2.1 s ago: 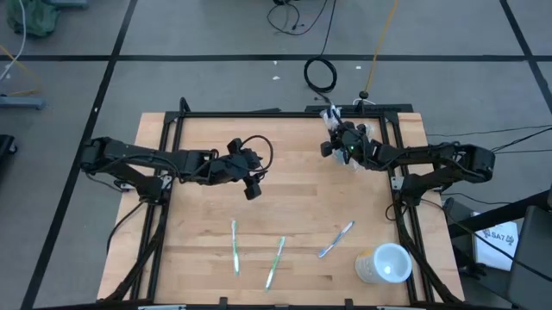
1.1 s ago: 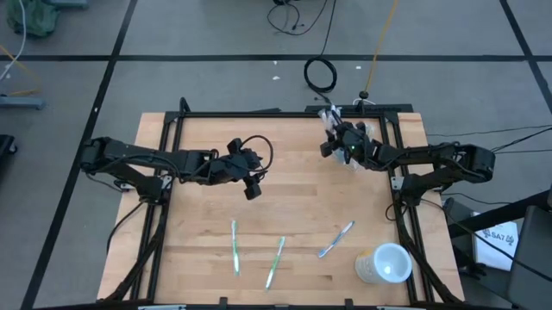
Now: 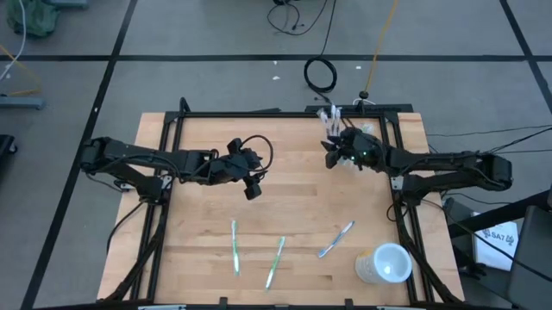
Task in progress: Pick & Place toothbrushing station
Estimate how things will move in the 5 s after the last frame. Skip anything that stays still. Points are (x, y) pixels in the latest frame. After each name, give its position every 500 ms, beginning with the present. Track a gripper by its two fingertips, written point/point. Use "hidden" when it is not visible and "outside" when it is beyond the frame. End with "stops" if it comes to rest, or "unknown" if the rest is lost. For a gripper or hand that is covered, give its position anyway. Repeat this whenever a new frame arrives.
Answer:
blue and white toothbrush: (336, 239) (336, 239) (336, 239) (336, 239) (336, 239) (336, 240) (335, 240) hidden (329, 152) (345, 144) (361, 137)
robot's left gripper: (263, 158)/(268, 170) (263, 159)/(268, 171) (263, 159)/(268, 171) (263, 159)/(268, 171) (263, 159)/(268, 171) (271, 161)/(277, 172) (274, 170)/(278, 182) (274, 170)/(278, 182) stops
robot's right gripper: (322, 142)/(327, 137) (327, 141)/(331, 137) (321, 170)/(322, 162) (314, 207)/(310, 198) (311, 243)/(306, 234) (328, 253)/(324, 245) (330, 254)/(326, 246) (324, 243)/(324, 242) (313, 179)/(313, 178) (349, 134)/(349, 134) (360, 131)/(360, 131)

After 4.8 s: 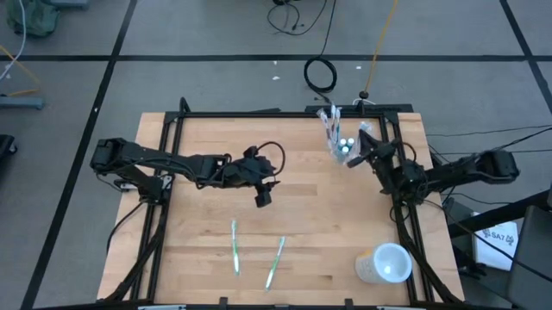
robot's right gripper: (359, 131)/(359, 131) (360, 132)/(360, 132) (358, 136)/(358, 136) (352, 140)/(358, 137) (356, 134)/(365, 131) (355, 141)/(362, 138) (355, 137)/(363, 135) (366, 113)/(372, 112) (361, 117)/(361, 117) (355, 121)/(355, 121) (349, 135)/(349, 135)

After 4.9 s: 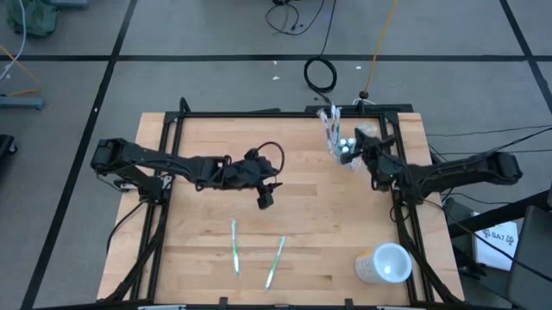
green and white toothbrush: (235, 248) (235, 248) (235, 248) (235, 248) (235, 248) (249, 233) (265, 220) (278, 219) (280, 214) stops
robot's left gripper: (278, 171)/(282, 183) (278, 202)/(280, 214) (266, 238)/(266, 251) (231, 228)/(240, 234) (228, 232)/(239, 236) (235, 232)/(238, 233) (279, 214)/(280, 215) (288, 213)/(288, 213) (287, 209)/(287, 210) stops
robot's right gripper: (355, 129)/(355, 129) (329, 169)/(329, 169) (330, 175)/(330, 175) (330, 175)/(330, 175) (329, 176)/(329, 175) (326, 180)/(326, 177) (312, 199)/(310, 191) (285, 219)/(281, 209) (283, 219)/(280, 209) (282, 214)/(280, 210) (282, 213)/(281, 211)

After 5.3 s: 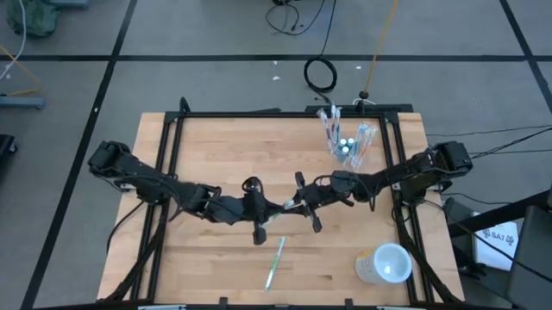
green and white toothbrush: (278, 214) (289, 190) (306, 165) (325, 140) (334, 130) (337, 131) (339, 132) (343, 131) stops
robot's left gripper: (284, 209)/(285, 210) (278, 192)/(280, 200) (273, 186)/(276, 195) (273, 180)/(276, 188) (273, 180)/(276, 188) (273, 180)/(276, 188) (272, 180)/(276, 188) (272, 180)/(276, 188) (277, 211)/(280, 219) (277, 252)/(279, 259) (281, 247)/(282, 250)
robot's right gripper: (280, 210)/(280, 209) (281, 196)/(281, 195) (312, 144)/(313, 143) (336, 129)/(337, 128) (335, 129)/(337, 129) (338, 132)/(341, 131) (337, 131)/(342, 129) (330, 141)/(336, 137) (323, 180)/(327, 175) (317, 187)/(319, 182) (318, 198)/(320, 193)

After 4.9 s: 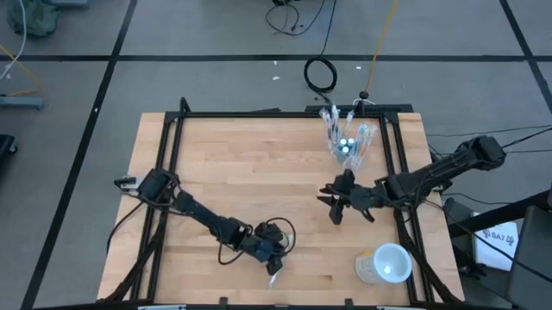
green and white toothbrush: (278, 262) (274, 231) (281, 197) (287, 198) (289, 201) (293, 201) (296, 201) (297, 201) (301, 197) (329, 174) (362, 145)
robot's left gripper: (280, 247)/(282, 253) (283, 228)/(283, 228) (282, 193)/(282, 193) (287, 197)/(287, 197) (289, 201)/(289, 201) (296, 202)/(297, 203) (296, 202)/(297, 203) (296, 204)/(296, 205) (294, 200)/(296, 211) stops
robot's right gripper: (318, 197)/(320, 191) (317, 197)/(319, 191) (308, 195)/(309, 188) (295, 206)/(295, 199) (293, 202)/(293, 195) (294, 204)/(293, 197) (293, 201)/(293, 200) (293, 201)/(293, 201) (294, 200)/(294, 199) (328, 163)/(328, 163) (367, 136)/(368, 136)

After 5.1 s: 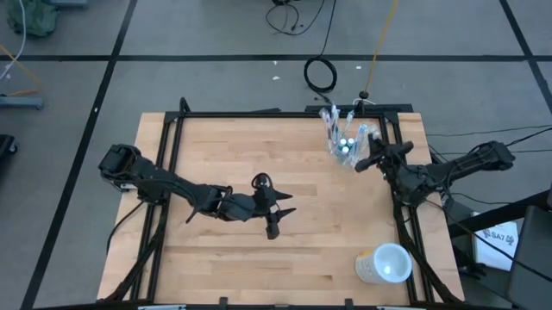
robot's right gripper: (370, 135)/(370, 135) (369, 135)/(370, 135) (364, 139)/(364, 139) (358, 142)/(359, 141) (357, 140)/(363, 138) (355, 141)/(361, 139) (356, 145)/(362, 143) (356, 154)/(361, 152) (365, 158)/(371, 157) (360, 159)/(365, 157) (361, 150)/(367, 148)

